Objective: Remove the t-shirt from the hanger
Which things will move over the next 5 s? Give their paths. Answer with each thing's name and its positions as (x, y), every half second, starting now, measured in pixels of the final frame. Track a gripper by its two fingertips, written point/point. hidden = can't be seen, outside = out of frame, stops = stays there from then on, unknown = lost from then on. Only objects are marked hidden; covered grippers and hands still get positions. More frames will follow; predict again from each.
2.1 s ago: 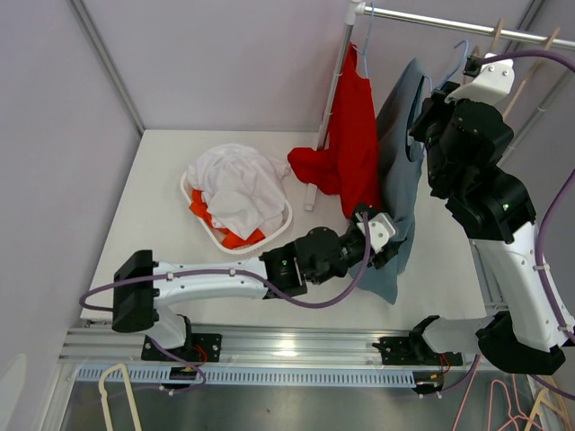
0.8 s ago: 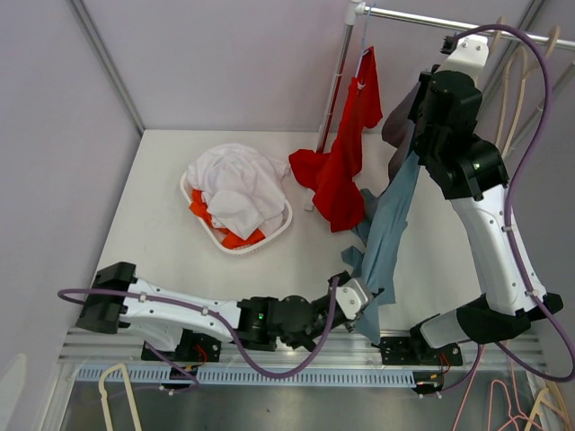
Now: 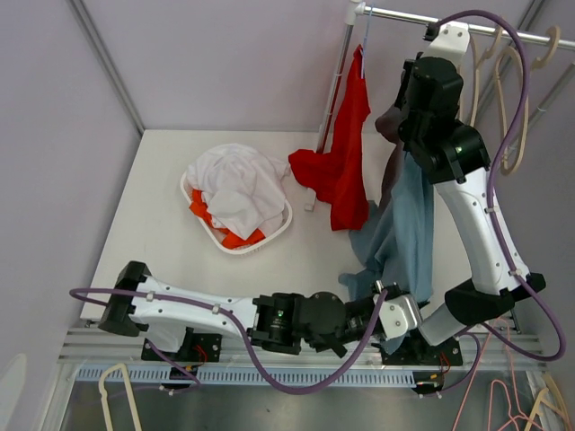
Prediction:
blue-grey t-shirt: (399, 226) (379, 193) (382, 180) (386, 173) (385, 175) (384, 176) (378, 204) (381, 215) (341, 215) (280, 183) (246, 164)
red t-shirt: (340, 155) (344, 144) (342, 138) (342, 140) (341, 140) (342, 140) (346, 127) (348, 122) (354, 124) (344, 147) (342, 149)
light blue wire hanger: (415, 94) (410, 112) (420, 117) (428, 133) (427, 135) (430, 140) (444, 174) (442, 164) (422, 121) (434, 91) (431, 75)
robot's left gripper: (428, 298)/(430, 303) (405, 335)/(405, 339) (368, 268)/(379, 288) (362, 220)/(389, 251) (384, 202)/(409, 225) (386, 202)/(386, 202) (363, 130)/(363, 130) (359, 180)/(359, 180) (326, 133)/(326, 133) (252, 18)/(252, 18) outside
robot's right gripper: (420, 80)/(420, 80) (413, 78)/(413, 78) (425, 84)/(425, 84) (432, 96)/(432, 96) (428, 99)/(428, 99) (432, 107)/(432, 107) (454, 148)/(454, 148) (451, 137)/(451, 137) (424, 90)/(424, 90) (441, 59)/(441, 59) (435, 41)/(435, 41)

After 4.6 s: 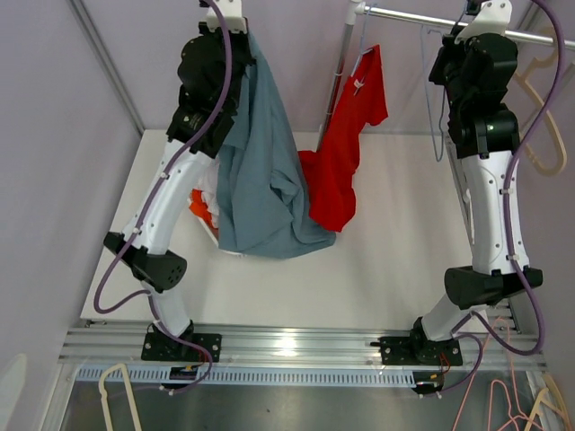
blue-grey t-shirt: (264, 175) (239, 160) (250, 188) (249, 191) (247, 190) stops
light blue wire hanger: (437, 83) (429, 72) (425, 79) (422, 90) (423, 89) (424, 88) (422, 88) (417, 86) (417, 83) (420, 80) (426, 83)
robot's left gripper: (238, 19)/(238, 19) (179, 14)/(179, 14) (204, 129)/(204, 129) (235, 195)/(235, 195) (236, 203)/(261, 193) (248, 134)/(283, 136) (317, 154)/(349, 172) (334, 139)/(366, 158) (332, 146)/(363, 166) (329, 164)/(362, 188) (297, 179)/(334, 202)
robot's right gripper: (442, 50)/(442, 50) (432, 43)/(432, 43) (424, 62)/(424, 62) (425, 68)/(425, 68) (426, 70)/(429, 70) (426, 62)/(444, 65) (369, 59)/(391, 62) (351, 72)/(369, 75) (360, 67)/(360, 67) (354, 61)/(354, 61) (379, 65)/(379, 65)

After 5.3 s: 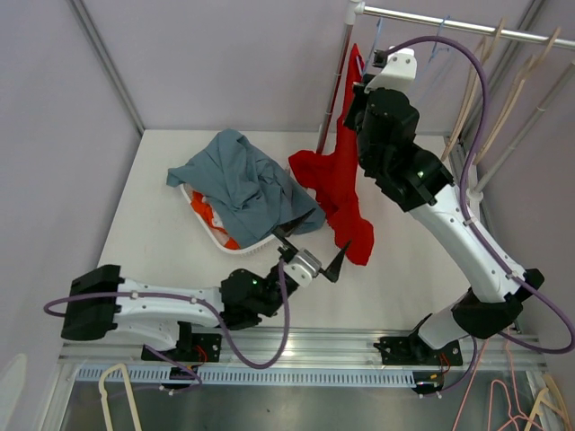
red t-shirt: (341, 172) (328, 163) (338, 179) (341, 215) (342, 211) (345, 188) (349, 185) (347, 187) (350, 187) (348, 197) (346, 201)
light blue wire hanger: (365, 88) (359, 84) (368, 76) (369, 75) (381, 70) (384, 69) (387, 74) (385, 79) (384, 87) (379, 91) (369, 99)
robot's left gripper: (316, 208)/(349, 236) (344, 204)/(344, 204) (357, 250)/(357, 250) (364, 284)/(364, 284) (332, 273)/(332, 273) (301, 241)/(318, 252) (314, 213)/(346, 238) (324, 185)/(357, 210) (349, 187)/(349, 187) (363, 204)/(363, 204) (367, 189)/(370, 192)
robot's right gripper: (359, 93)/(359, 93) (352, 92)/(352, 92) (366, 74)/(366, 74) (382, 53)/(382, 53) (387, 46)/(387, 46) (391, 51)/(391, 51) (397, 52)/(397, 52) (385, 62)/(385, 62) (389, 71)/(389, 71) (381, 79)/(381, 79) (370, 85)/(370, 85)

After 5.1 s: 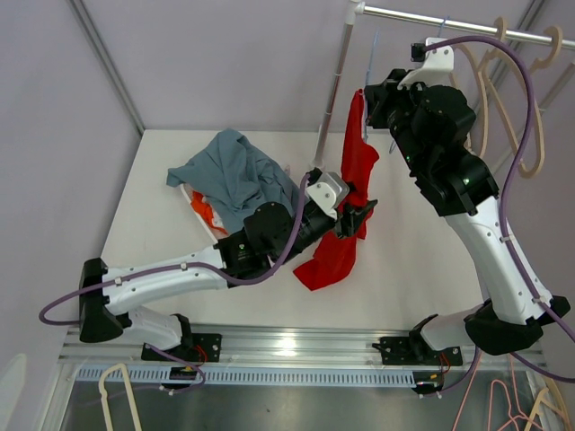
red t-shirt: (346, 202) (344, 199) (346, 196) (348, 190) (347, 180) (347, 173) (347, 171) (346, 172) (352, 177) (353, 168) (354, 167)
light blue wire hanger: (367, 101) (365, 99) (364, 99) (364, 99) (363, 102) (366, 104) (370, 106) (367, 104) (376, 97) (380, 83) (384, 78)
robot's left gripper: (360, 183)/(376, 199) (354, 183)/(380, 208) (349, 169)/(380, 185) (349, 166)/(349, 166) (354, 168)/(354, 168) (364, 171)/(364, 171) (366, 172)/(366, 172) (368, 173)/(368, 173) (351, 180)/(380, 193) (350, 200)/(361, 204) (365, 209)/(365, 209)
robot's right gripper: (367, 87)/(367, 87) (366, 86)/(366, 86) (364, 87)/(364, 87) (368, 86)/(368, 86) (367, 90)/(367, 90) (374, 89)/(379, 89) (368, 84)/(383, 87) (367, 86)/(367, 86) (378, 76)/(378, 76) (381, 65)/(381, 65) (388, 59)/(388, 59)

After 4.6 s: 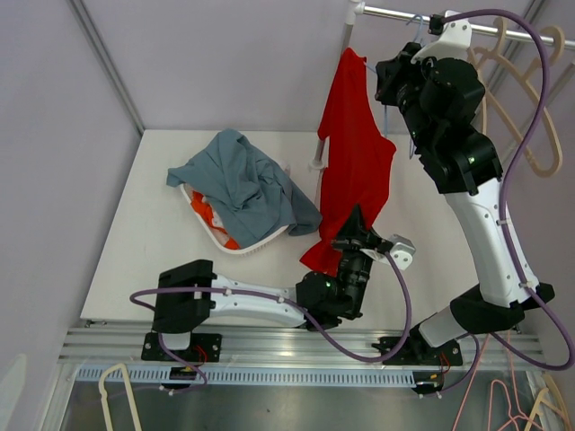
red t-shirt: (353, 167) (354, 168) (352, 186) (353, 193) (353, 189) (337, 204) (290, 186) (229, 140) (226, 176) (234, 181) (234, 181)
light blue wire hanger: (424, 87) (426, 87) (426, 87) (426, 87) (426, 87) (426, 87) (426, 87) (426, 87) (428, 87) (431, 84) (436, 83)
light blue wire hanger: (380, 82) (384, 79) (380, 95) (382, 99) (386, 103) (420, 133) (419, 128) (392, 96) (392, 65) (386, 61) (384, 70)
robot's left gripper: (359, 204)/(359, 204) (366, 211)/(366, 211) (359, 231)/(359, 231) (378, 244)/(378, 244) (351, 265)/(351, 265) (307, 179)/(307, 179) (272, 123)/(272, 123) outside (213, 84)/(213, 84) (234, 158)/(234, 158) (235, 166)/(237, 165)
robot's right gripper: (381, 64)/(381, 64) (387, 60)/(387, 60) (372, 71)/(372, 71) (375, 66)/(375, 66) (385, 54)/(385, 54) (409, 78)/(409, 78) (441, 83)/(441, 83) (388, 50)/(388, 50) (396, 17)/(396, 17) (393, 22)/(393, 22) (388, 39)/(388, 39)

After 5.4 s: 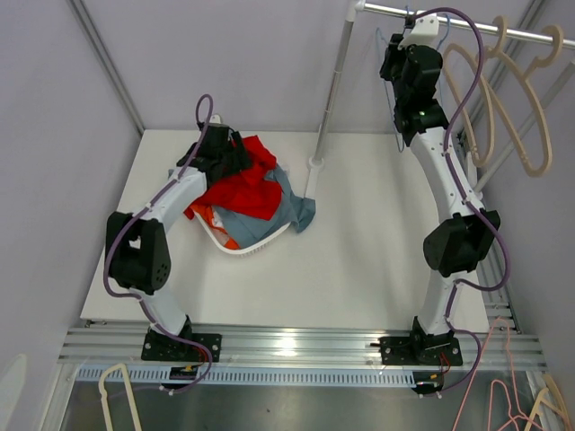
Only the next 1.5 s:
robot's left gripper: (228, 171)/(249, 163) (204, 133)/(235, 121) (208, 174)/(239, 165) (186, 208)/(218, 204)
robot's right gripper: (387, 51)/(394, 51) (388, 47)/(424, 49) (385, 95)/(427, 98) (362, 181)/(398, 177)

